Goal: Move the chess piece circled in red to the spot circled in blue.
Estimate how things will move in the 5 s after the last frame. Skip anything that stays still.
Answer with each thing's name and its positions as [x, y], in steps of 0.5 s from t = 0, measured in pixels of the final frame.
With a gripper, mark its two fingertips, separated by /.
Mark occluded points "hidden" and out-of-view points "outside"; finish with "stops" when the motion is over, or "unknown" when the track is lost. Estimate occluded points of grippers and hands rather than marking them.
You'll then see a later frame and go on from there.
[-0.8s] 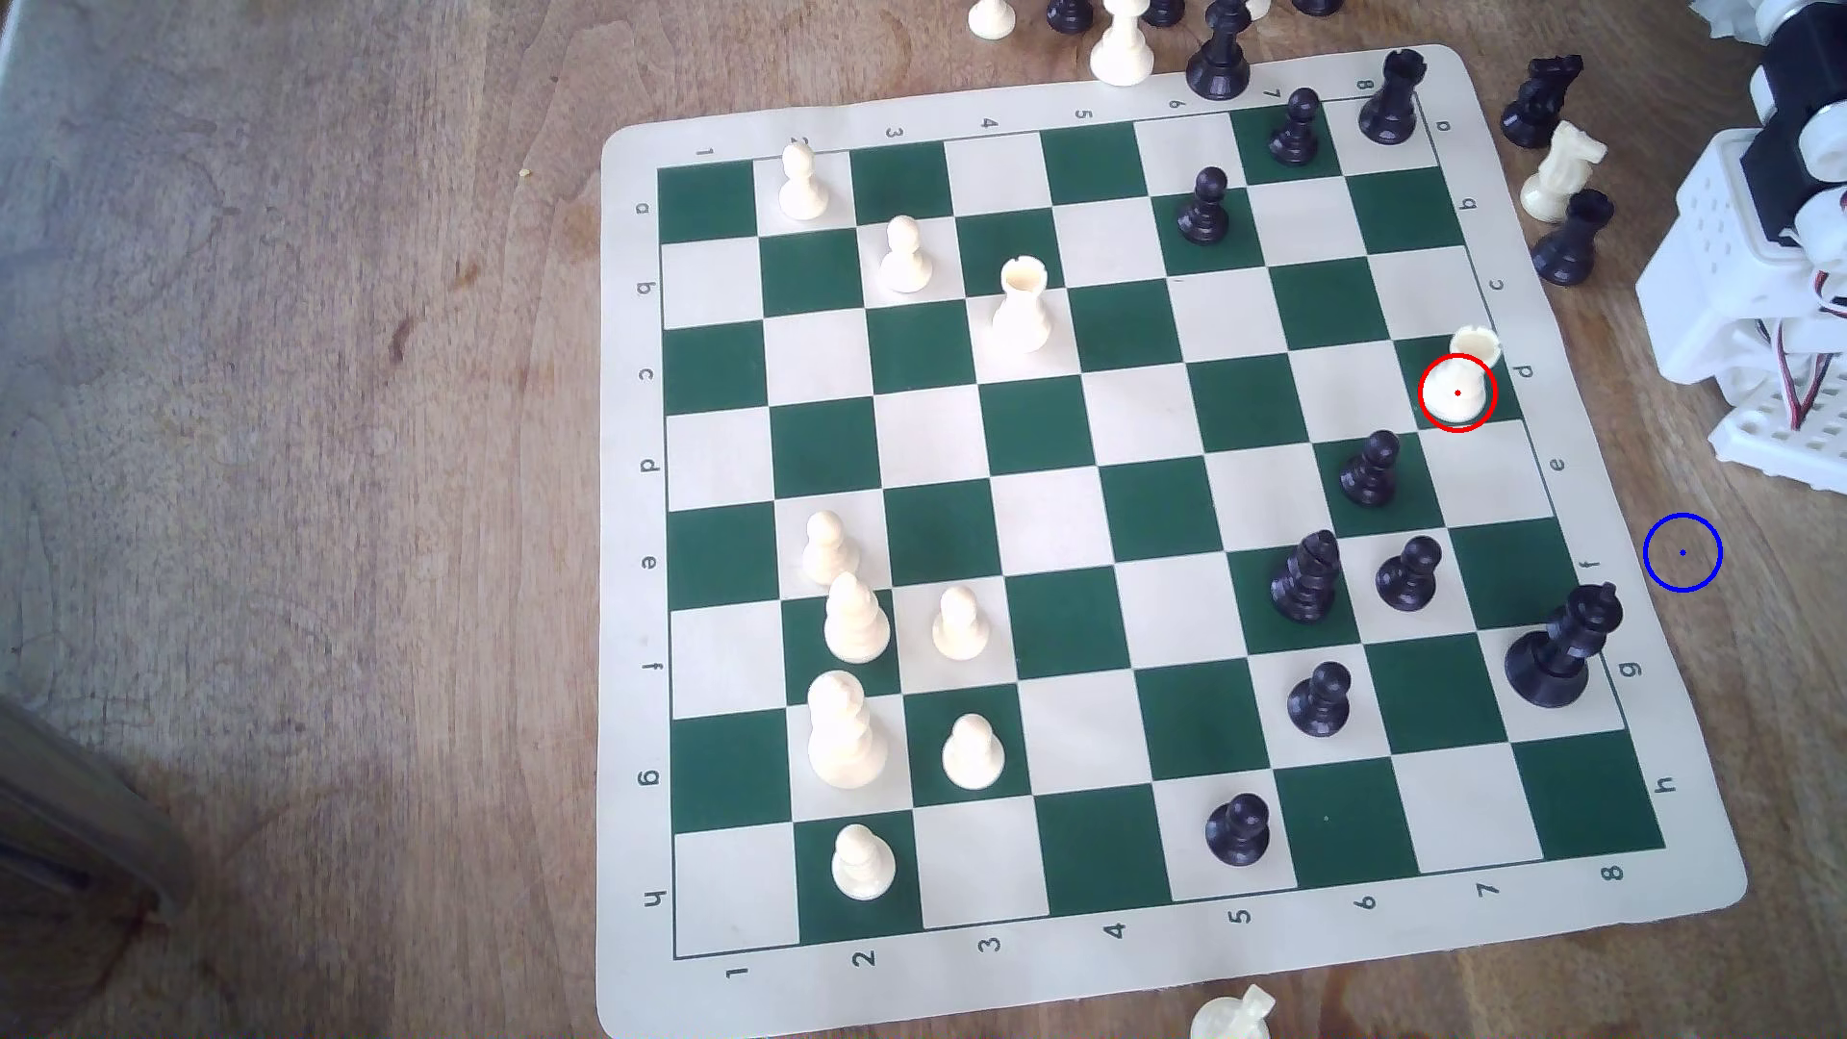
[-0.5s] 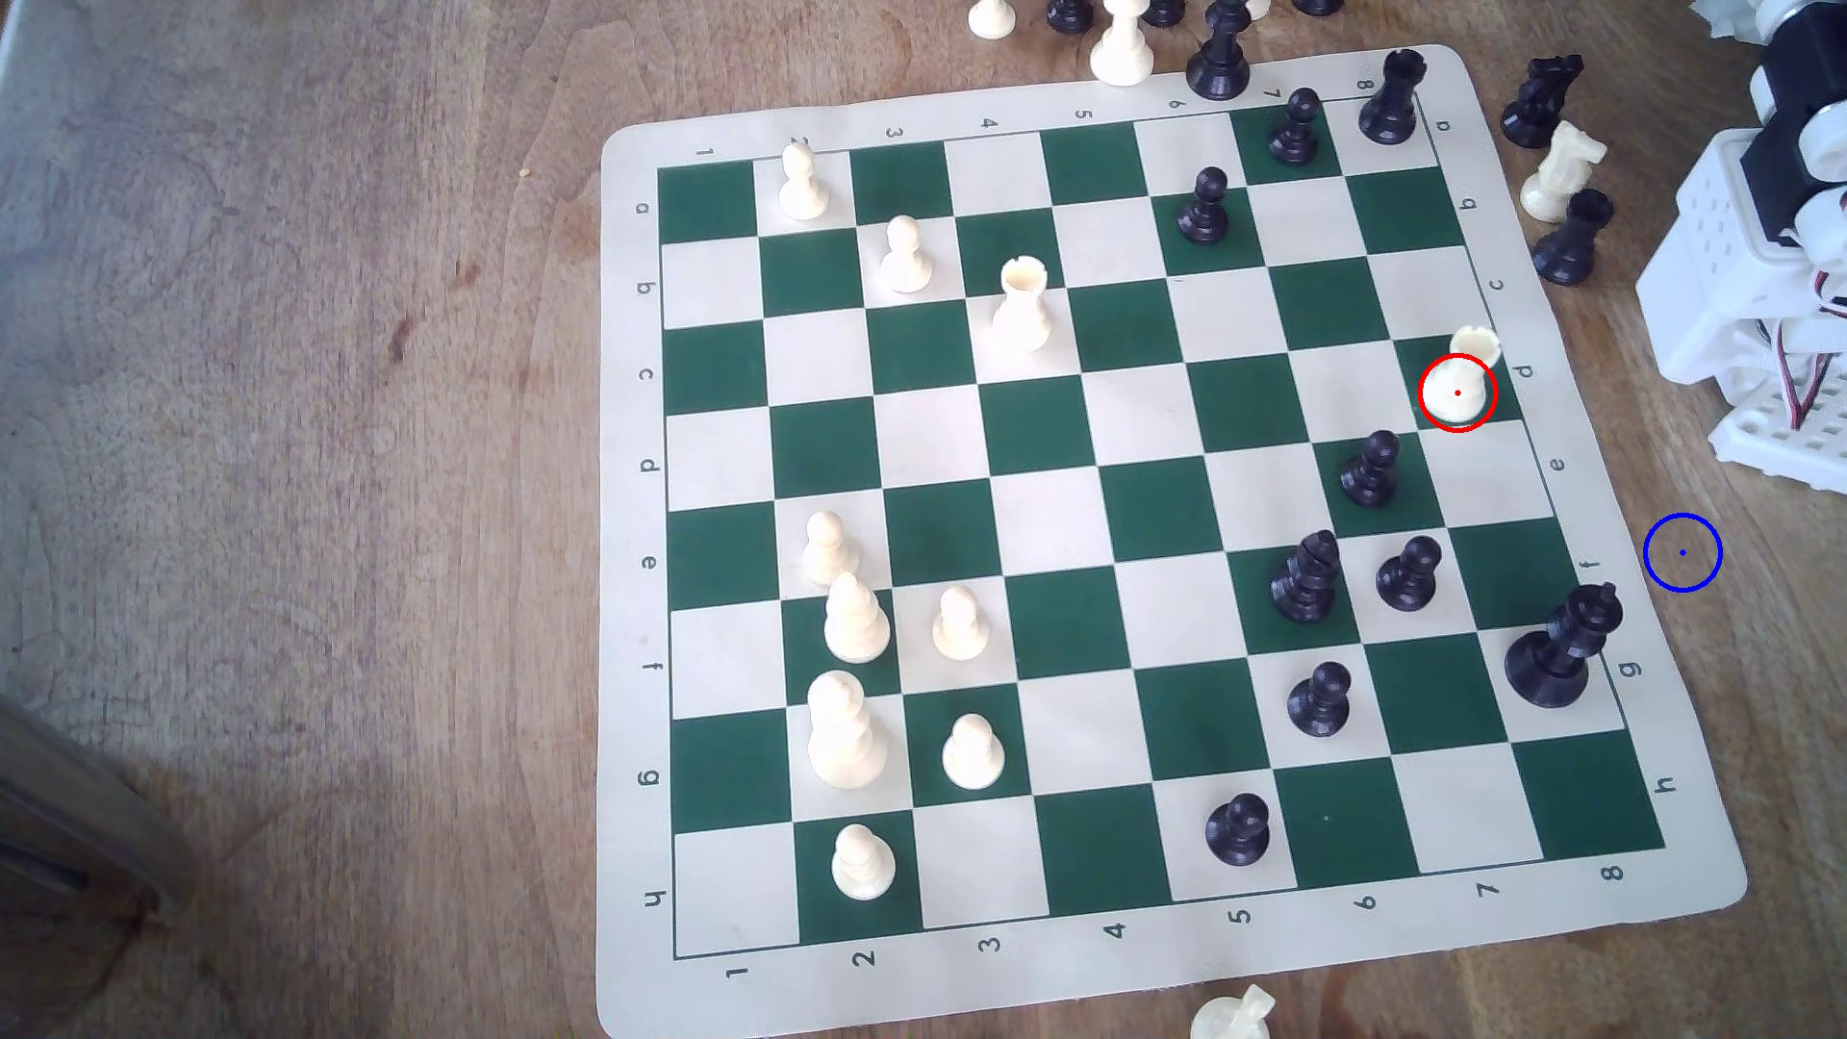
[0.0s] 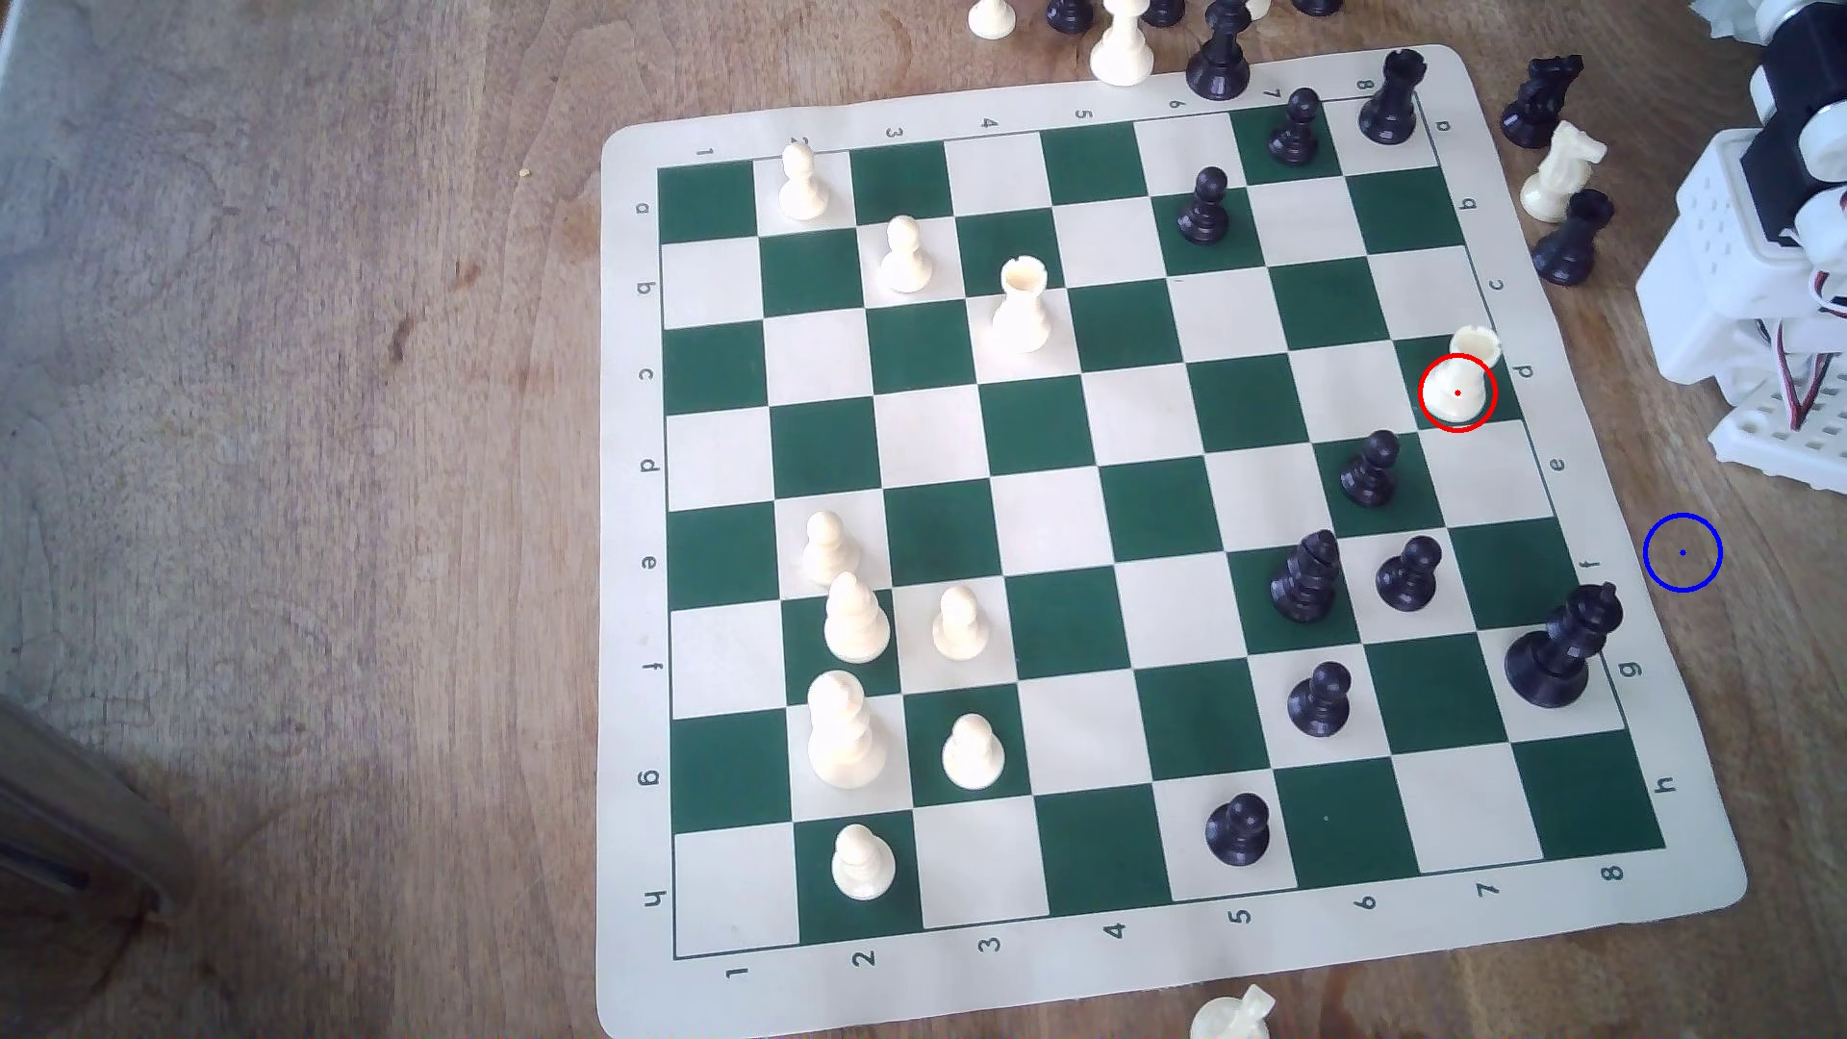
white rook: [1463, 375] [1463, 375] [1463, 375] [1463, 375] [1463, 375] [1463, 375] [1463, 375] [1517, 394] [1607, 425] [1696, 456] hidden
gripper: outside outside outside [1371, 286]/[1364, 253] [1463, 332]/[1456, 303] [1470, 355]/[1460, 309] [1459, 367]/[1450, 324] [1479, 367]/[1474, 349] [1561, 324]/[1555, 306] [1723, 433]/[1708, 416] [1708, 535]/[1691, 519]

